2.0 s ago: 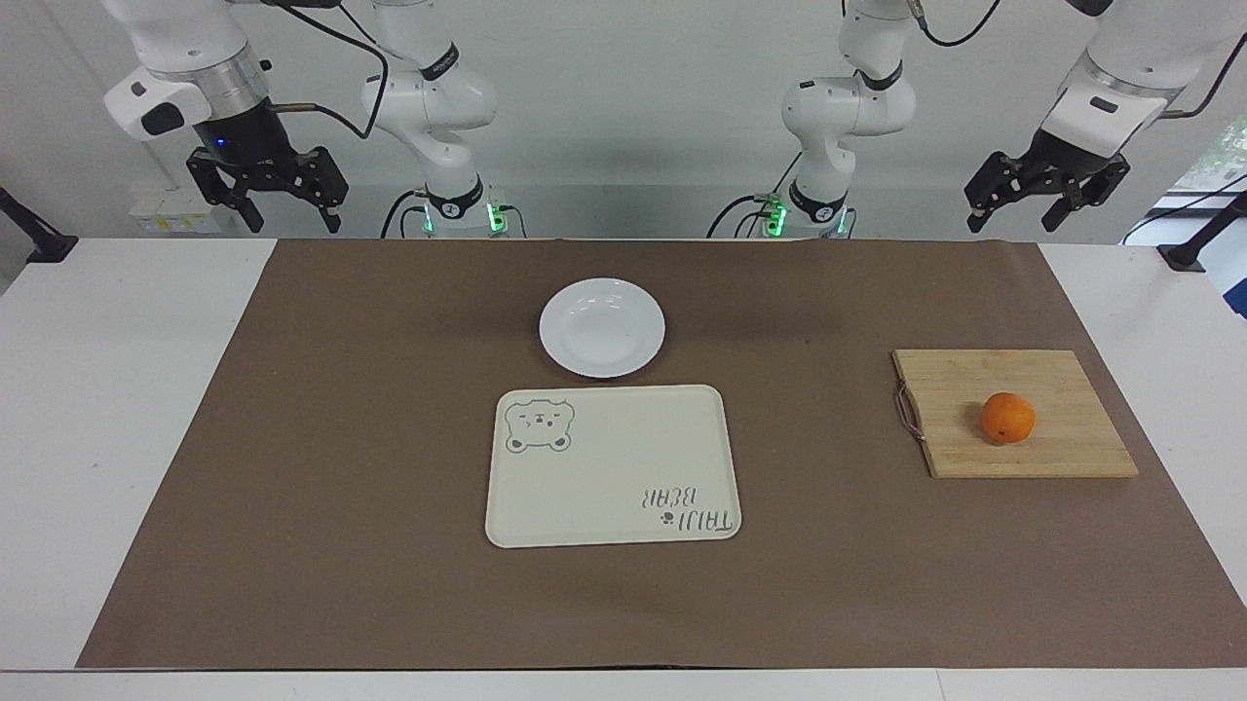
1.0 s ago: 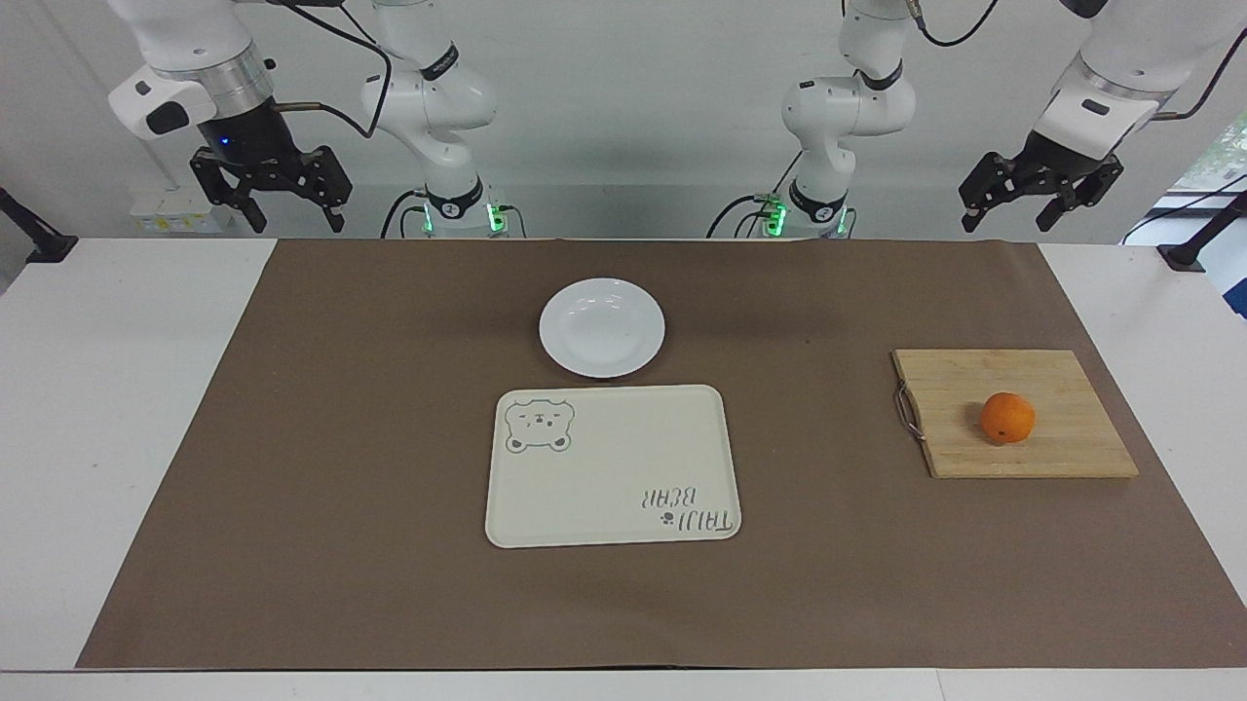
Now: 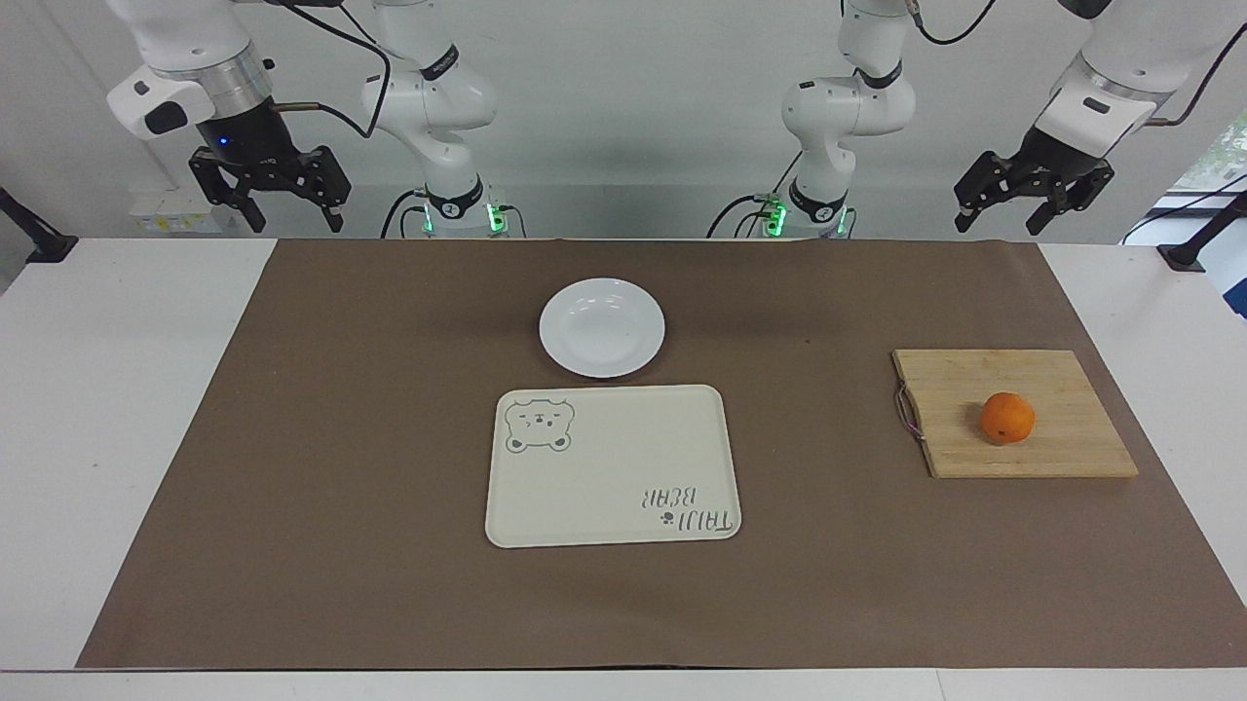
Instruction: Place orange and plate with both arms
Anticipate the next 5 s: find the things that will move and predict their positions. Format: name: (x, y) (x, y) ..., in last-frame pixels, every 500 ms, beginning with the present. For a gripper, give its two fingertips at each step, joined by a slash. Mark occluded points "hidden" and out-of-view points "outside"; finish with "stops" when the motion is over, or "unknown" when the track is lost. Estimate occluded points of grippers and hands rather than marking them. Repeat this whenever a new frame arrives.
orange: (1007, 419) (1007, 419) (1007, 419) (1007, 419) (1006, 419) (1017, 425) (1021, 430) (1027, 428) (1037, 407) (965, 351) (930, 331)
robot's left gripper: (978, 241)/(1044, 244) (999, 290)/(1065, 296) (1020, 344)/(1085, 356) (983, 395)/(1041, 408) (972, 407)/(1028, 421) (990, 416)/(1048, 429) (989, 427)/(1042, 438) (1000, 423)/(1046, 433) (992, 388)/(1040, 396) (931, 350)/(980, 353) (827, 314)/(875, 311)

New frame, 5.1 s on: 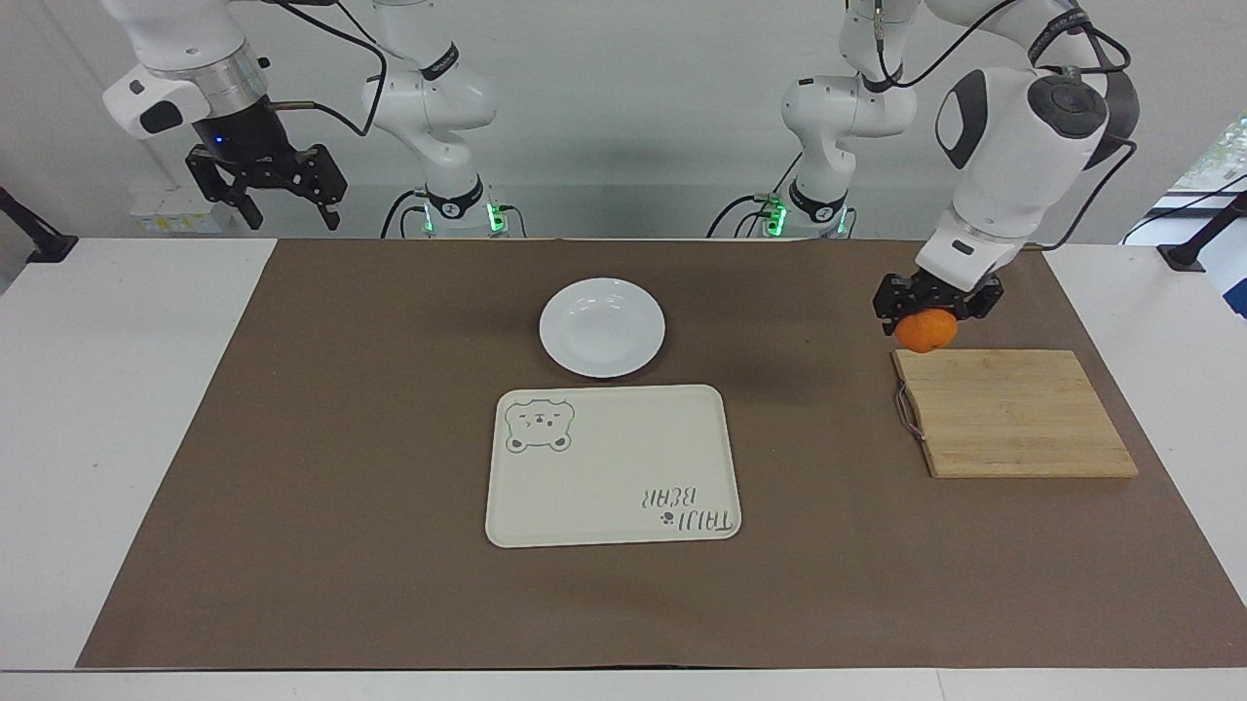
orange: (926, 329) (754, 273) (706, 268) (650, 290) (620, 317) (611, 327) stops
robot's left gripper: (812, 310)/(859, 306) (713, 279)/(759, 273) (636, 291)/(679, 285) (603, 314)/(643, 310) (597, 326)/(635, 323) (585, 330)/(631, 329) (620, 341)/(671, 336) (711, 359)/(768, 356) (851, 339)/(913, 344) (922, 314)/(989, 316) (949, 265)/(1020, 267)

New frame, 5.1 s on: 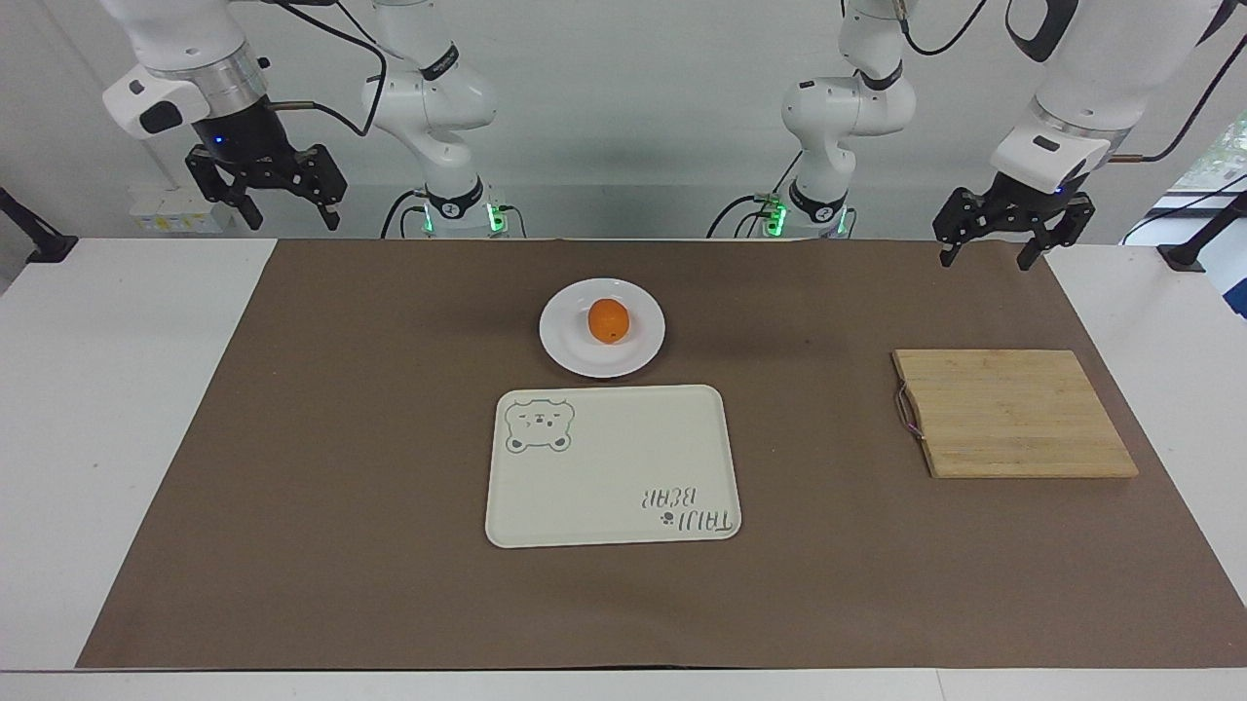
robot's right gripper: (260, 224)/(331, 225) (260, 224)/(331, 225) (260, 223)/(331, 225) (260, 223)/(331, 225) (260, 223)/(331, 224) (260, 223)/(331, 224) (260, 223)/(331, 224) (261, 223)/(332, 224) (308, 248)/(375, 241) (422, 323)/(467, 309) (480, 332)/(512, 314)

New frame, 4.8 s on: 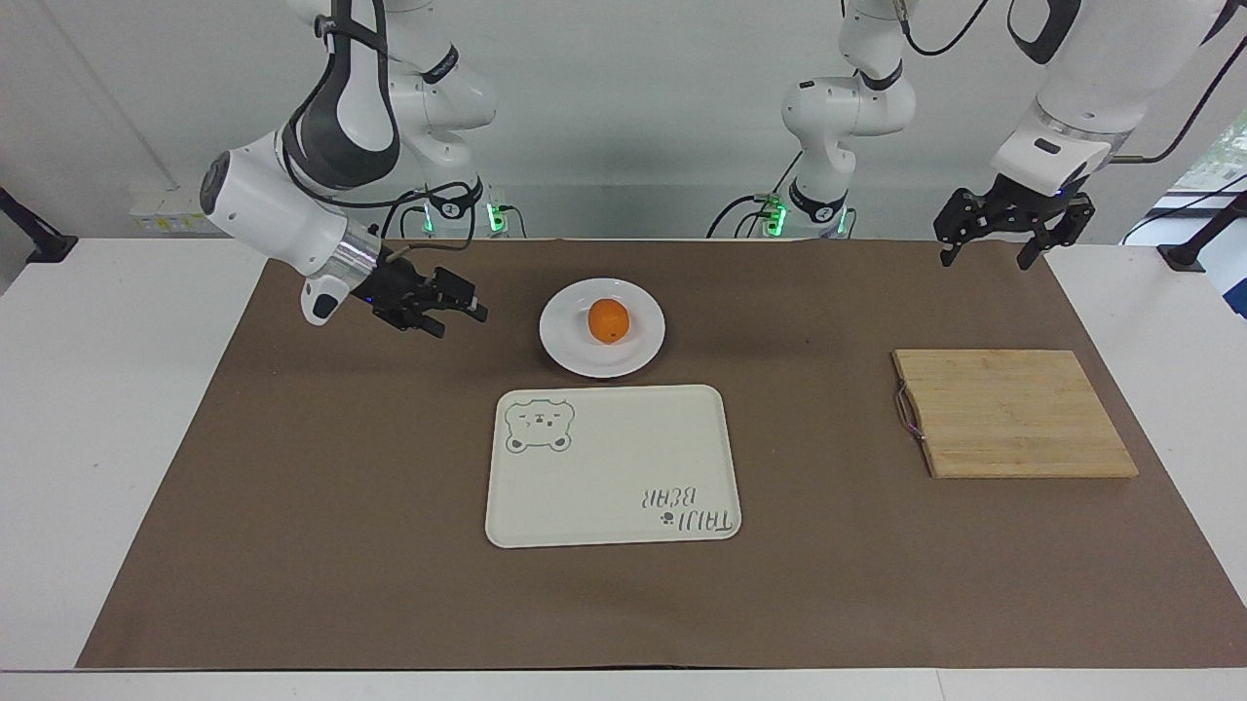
orange: (608, 321) (608, 321) (608, 321) (608, 321) (608, 321) (616, 322) (634, 337) (626, 384) (620, 419) (603, 468) (624, 473)
white plate: (602, 327) (602, 327) (602, 327) (602, 327) (602, 327) (608, 327) (613, 342) (611, 386) (608, 426) (607, 454) (612, 458)
robot's right gripper: (458, 332)/(494, 317) (506, 328)/(533, 308) (518, 334)/(542, 310) (543, 340)/(567, 317) (548, 336)/(568, 316) (562, 328)/(563, 327) (564, 340)/(566, 339) (559, 381)/(560, 380) (549, 434)/(550, 434) (551, 459)/(552, 458) (561, 450)/(562, 450)

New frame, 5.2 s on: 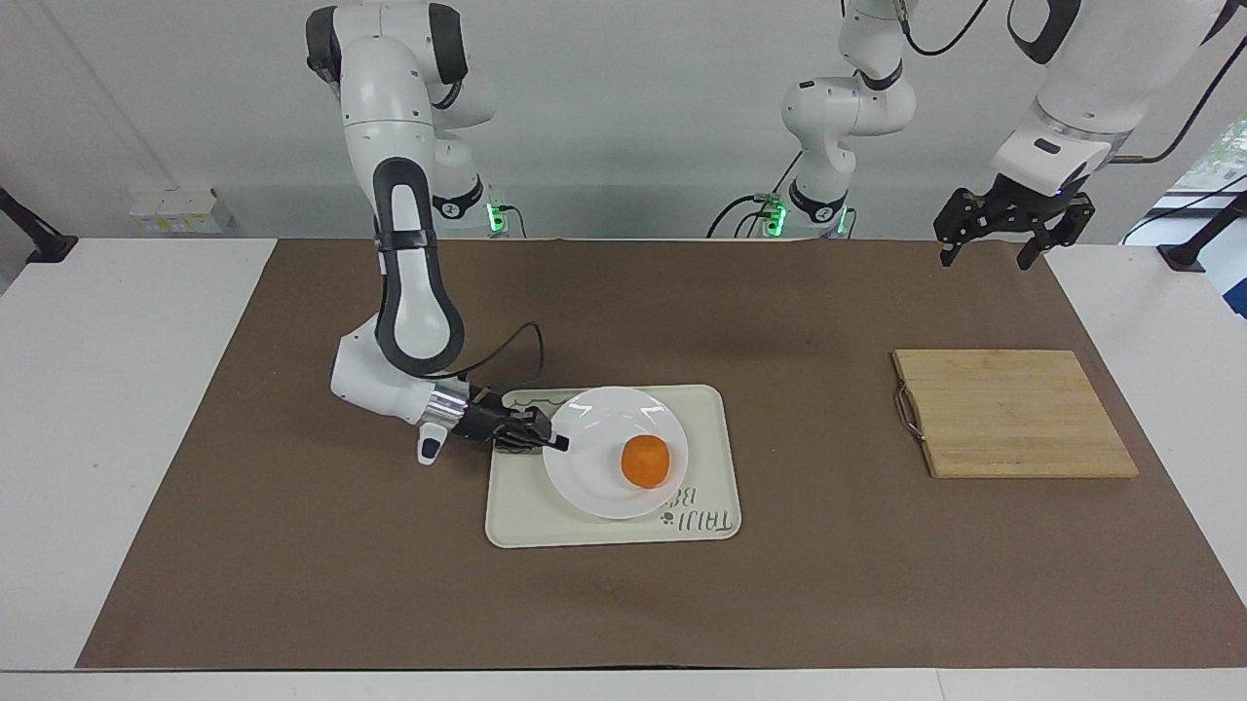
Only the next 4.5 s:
orange: (645, 461) (618, 475) (604, 473) stops
robot's right gripper: (563, 447)/(566, 446) (543, 447)/(564, 437) (486, 442)/(522, 431) (402, 410)/(456, 406) (317, 357)/(379, 356) (255, 271)/(323, 273) (247, 250)/(317, 253) (250, 239)/(322, 241) (266, 243)/(337, 244) (262, 240)/(334, 243)

